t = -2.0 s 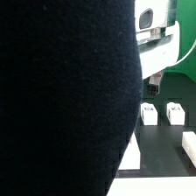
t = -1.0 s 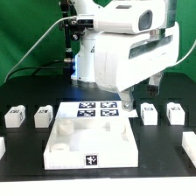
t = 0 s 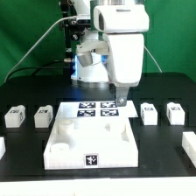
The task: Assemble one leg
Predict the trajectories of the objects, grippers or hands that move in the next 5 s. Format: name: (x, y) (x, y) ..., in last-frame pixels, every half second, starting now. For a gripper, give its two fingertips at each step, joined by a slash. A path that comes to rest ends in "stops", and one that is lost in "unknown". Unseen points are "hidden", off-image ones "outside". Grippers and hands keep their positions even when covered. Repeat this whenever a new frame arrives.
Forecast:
white square tabletop: (91, 143) (91, 143) (91, 143) (91, 143) (91, 143) (92, 143) (92, 143) (96, 146) (119, 154) (140, 157) (149, 159)
gripper: (120, 104)/(114, 94) (119, 107)/(113, 97) (91, 117)/(89, 104) (87, 129)/(87, 115) (87, 127)/(87, 120) (87, 124)/(87, 123) (87, 124)/(87, 123) (88, 127)/(88, 126) (113, 135)/(113, 133) (136, 138)/(136, 137) (136, 139)/(136, 137)

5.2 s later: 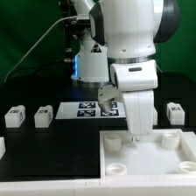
gripper: (137, 141)/(135, 135) (137, 145)/(133, 132) (137, 146)/(133, 132) (131, 139)/(130, 126) (141, 126)/(154, 114) (165, 120)/(191, 112) (164, 119)/(191, 112) (170, 112)/outside (168, 113)/outside (167, 113)/(194, 110) (164, 113)/(191, 111)

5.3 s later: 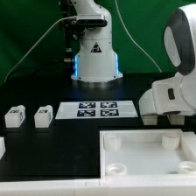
white table leg with tags: (176, 114) (176, 114) (175, 114) (177, 112) (179, 106) (187, 85) (191, 85) (190, 87) (194, 107) (194, 113) (187, 136)
gripper: (164, 114)/(190, 111) (171, 113)/(183, 112) (171, 113)/(183, 112) (171, 113)/(183, 112) (175, 103)/(188, 101) (181, 81)/(194, 79) (186, 76)/outside (181, 78)/outside outside (186, 104)/outside (172, 130)/(190, 127)

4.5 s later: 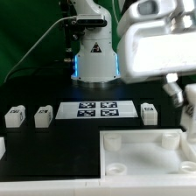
white square tabletop: (149, 159) (149, 159) (146, 158) (145, 157) (149, 159) stops
white table leg with tags: (194, 113) (187, 136) (187, 143) (189, 145) (192, 149) stops
gripper: (186, 104)/outside (172, 130)/(190, 127) (181, 131)/outside (177, 138)/(193, 135) (181, 141)/outside (171, 144)/outside (170, 145)/outside (171, 141)/outside (183, 131)/outside (185, 136)/outside (177, 143)/outside

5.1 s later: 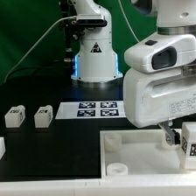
gripper: (177, 143)/outside (184, 140)/outside (182, 138)/outside (189, 141)/outside (194, 141)/outside (182, 136)/outside (177, 141)/outside (178, 148)/outside (184, 146)/outside (177, 145)/(192, 151) (180, 146)/(186, 154)

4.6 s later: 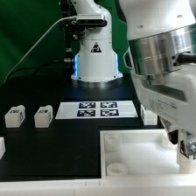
white table leg with tags: (191, 151) (191, 151) (191, 151) (191, 151) (192, 151) (194, 148) (192, 147) stops
gripper: (178, 144)/(189, 151) (180, 146)/(186, 154) (180, 137)/outside (173, 145)/outside (178, 148)/outside outside outside (192, 139)/outside (190, 144)/outside (177, 148)/outside (177, 146)/outside

